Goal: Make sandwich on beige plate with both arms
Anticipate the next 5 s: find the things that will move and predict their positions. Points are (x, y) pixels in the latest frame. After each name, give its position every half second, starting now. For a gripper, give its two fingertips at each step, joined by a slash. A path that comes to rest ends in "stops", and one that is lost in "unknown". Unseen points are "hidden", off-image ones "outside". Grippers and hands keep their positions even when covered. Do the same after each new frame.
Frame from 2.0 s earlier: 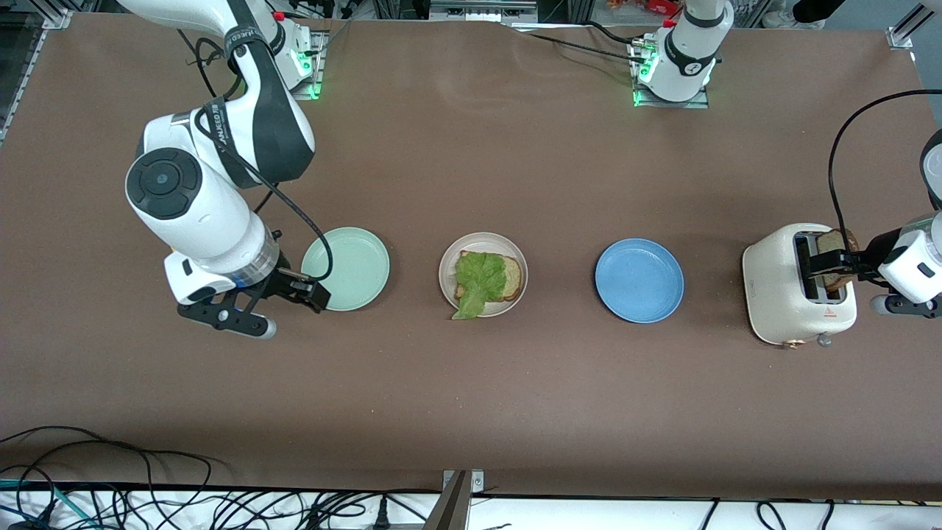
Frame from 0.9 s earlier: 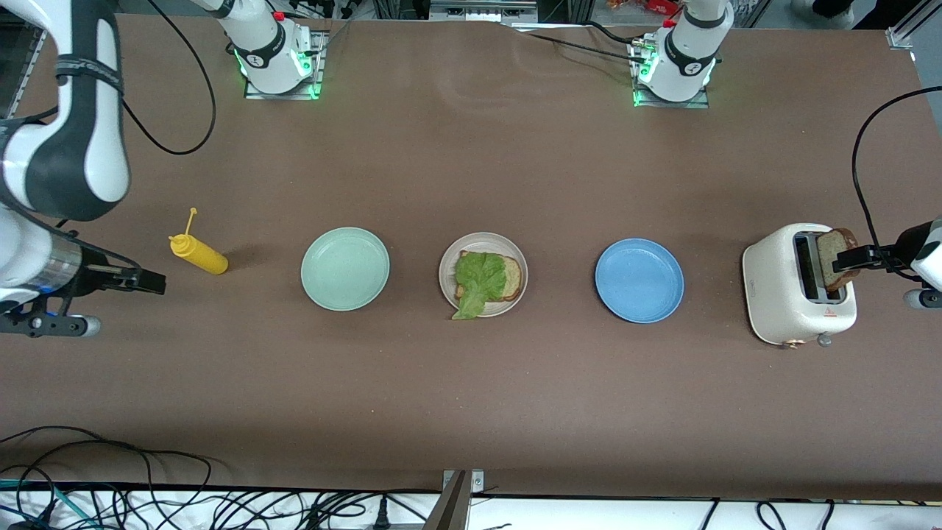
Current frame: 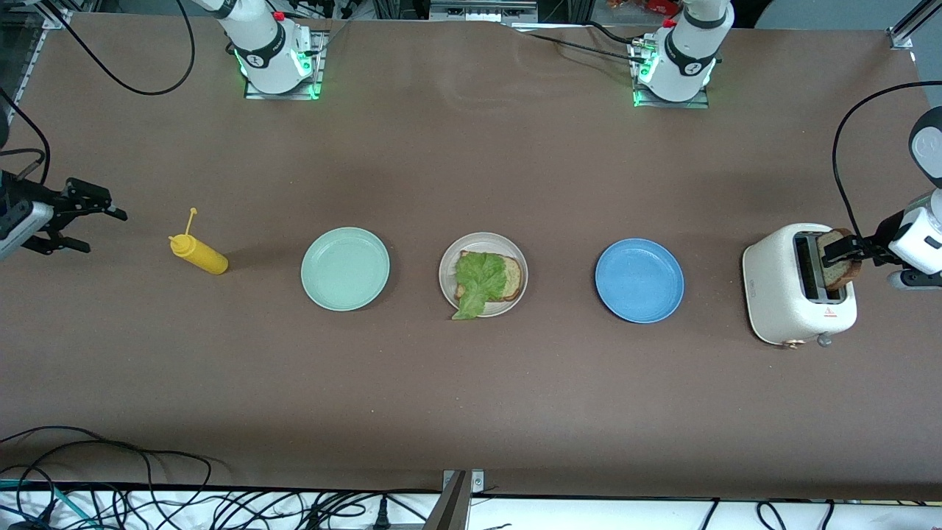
yellow mustard bottle: (200, 255) (200, 255) (200, 255) (200, 255) (200, 255) (202, 257) (206, 262) (210, 268) (238, 300) (269, 334) (327, 329)
robot's right gripper: (92, 247)/(125, 217) (130, 245)/(149, 207) (153, 253)/(169, 215) (159, 263)/(178, 226) (167, 271)/(188, 235) (190, 273)/(208, 237) (209, 275)/(222, 248) (232, 280)/(236, 272) (245, 309)/(246, 307) (286, 346)/(288, 344) (330, 338)/(332, 336)

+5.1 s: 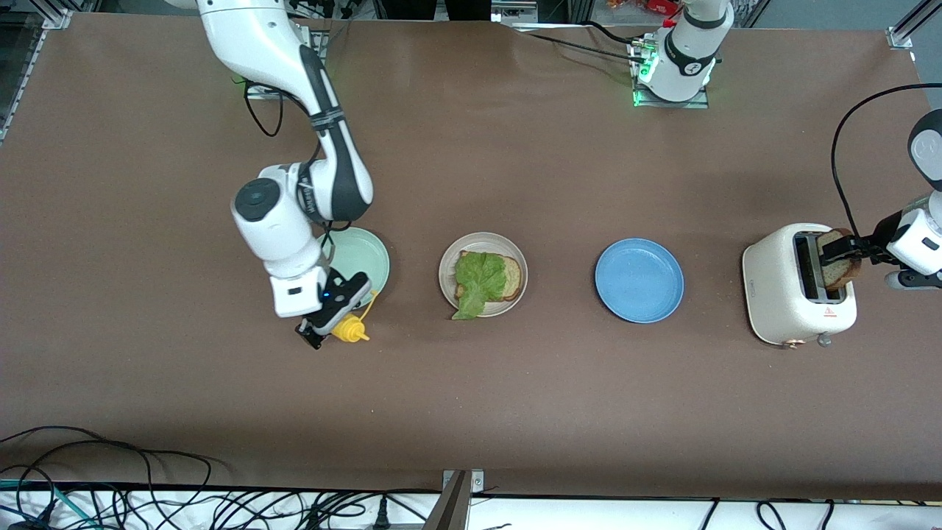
yellow mustard bottle: (343, 325) (356, 299) (391, 265) (403, 258) (347, 266) (290, 274) (208, 277) (135, 258) (129, 234) (165, 228) (195, 243)
slice of bread: (835, 261) (835, 261) (835, 261) (835, 261) (835, 261) (835, 261) (840, 260) (843, 258) (801, 254) (702, 249) (625, 247)
robot's left gripper: (824, 261)/(870, 260) (824, 261)/(870, 260) (823, 261)/(869, 260) (823, 261)/(869, 260) (821, 260)/(866, 259) (827, 259)/(842, 259) (837, 257)/(842, 257) (859, 253)/(864, 253) (813, 248)/(818, 249) (703, 248)/(706, 249) (631, 245)/(633, 246)
robot's right gripper: (339, 334)/(341, 332) (355, 312)/(357, 310) (378, 281)/(379, 280) (389, 274)/(390, 273) (385, 277)/(386, 276) (335, 288)/(337, 286) (212, 288)/(214, 286) (149, 265)/(150, 262) (166, 244)/(167, 242) (206, 240)/(207, 238) (233, 252)/(233, 250)

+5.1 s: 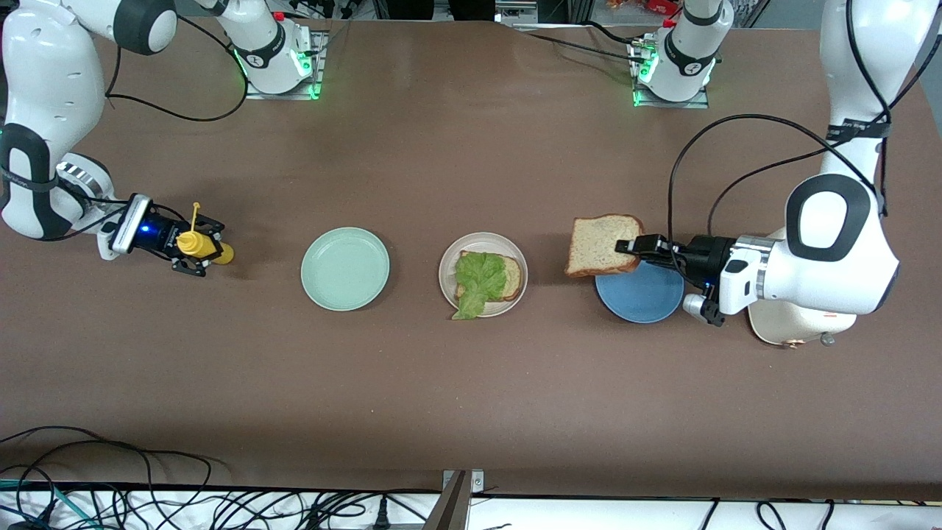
slice of bread: (603, 246) (568, 261) (546, 274) (507, 282) (486, 286) (484, 277) (486, 277) (488, 278) stops
robot's left gripper: (618, 244)/(620, 246) (585, 261)/(585, 262) (562, 273)/(562, 274) (519, 282)/(520, 283) (499, 284)/(500, 284) (495, 275)/(496, 275) (497, 272)/(498, 273) (500, 273)/(510, 279) (515, 277)/(527, 286) (536, 278)/(554, 288) (585, 278)/(617, 285)
robot's right gripper: (230, 255)/(231, 253) (226, 263)/(233, 245) (215, 270)/(228, 238) (202, 264)/(214, 227) (193, 252)/(202, 216) (163, 241)/(169, 203) (107, 231)/(115, 190) (74, 240)/(83, 196) (59, 252)/(71, 209) (56, 260)/(83, 225) (40, 231)/(92, 220)

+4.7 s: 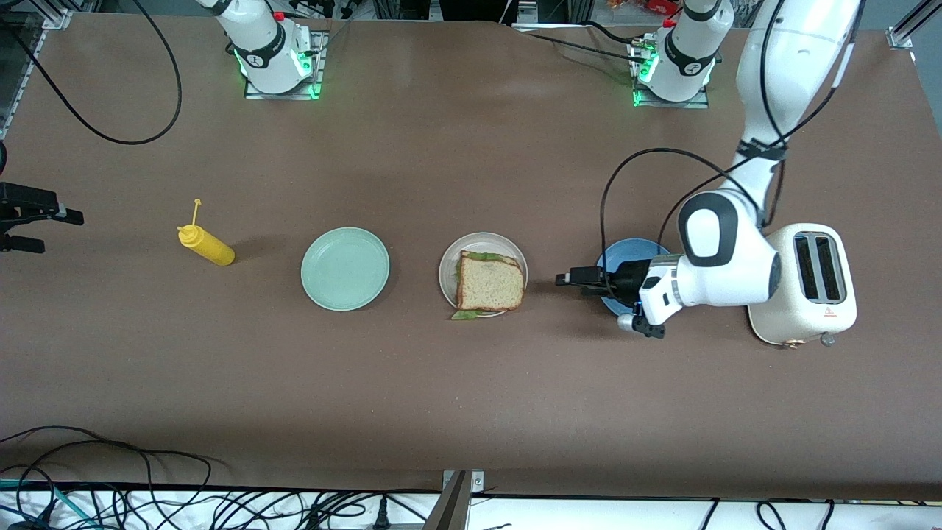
robot's left gripper: (558, 280)/(582, 289) (606, 272)/(641, 279) (671, 263)/(713, 268) (711, 248)/(756, 252) (733, 227)/(782, 230) (750, 201)/(802, 202) (760, 162)/(816, 163) (769, 146)/(826, 147) (784, 147)/(844, 147) (790, 164)/(850, 163) (787, 169)/(846, 168)
robot's right gripper: (45, 245)/(82, 220) (45, 225)/(102, 226) (60, 233)/(115, 239) (71, 239)/(124, 245) (21, 234)/(76, 245) (44, 242)/(97, 253) (11, 245)/(59, 265) outside/(37, 269) outside/(39, 272) outside/(22, 277) outside/(31, 283)

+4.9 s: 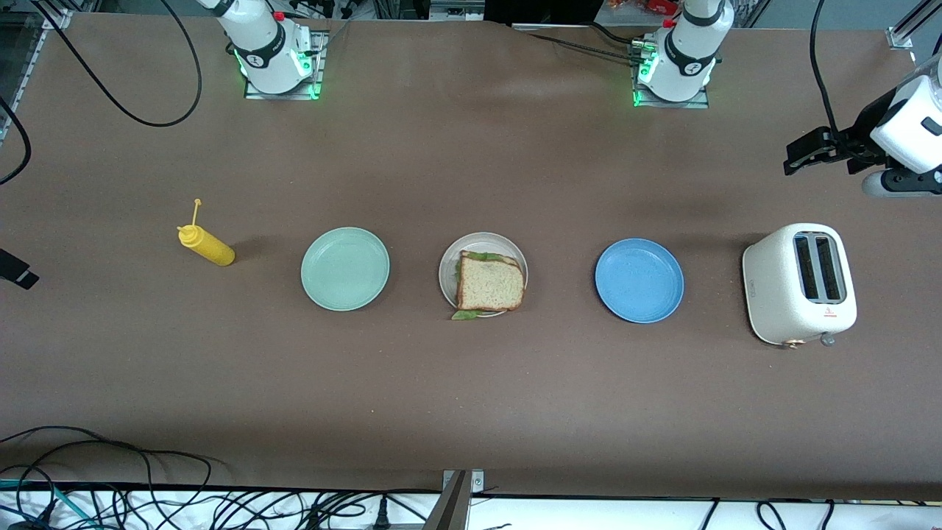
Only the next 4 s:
robot's left gripper: (788, 168)/(847, 167) (784, 173)/(842, 172) (782, 175)/(839, 174) (788, 174)/(846, 179) (788, 176)/(845, 181) (785, 179)/(842, 185) (794, 180)/(851, 185) stops
robot's right gripper: outside/(29, 283) (24, 257)/(74, 275) (51, 254)/(100, 270) (39, 245)/(88, 264) outside/(9, 240) outside/(27, 250) (25, 260)/(76, 274) (45, 270)/(95, 283) (27, 251)/(81, 266)

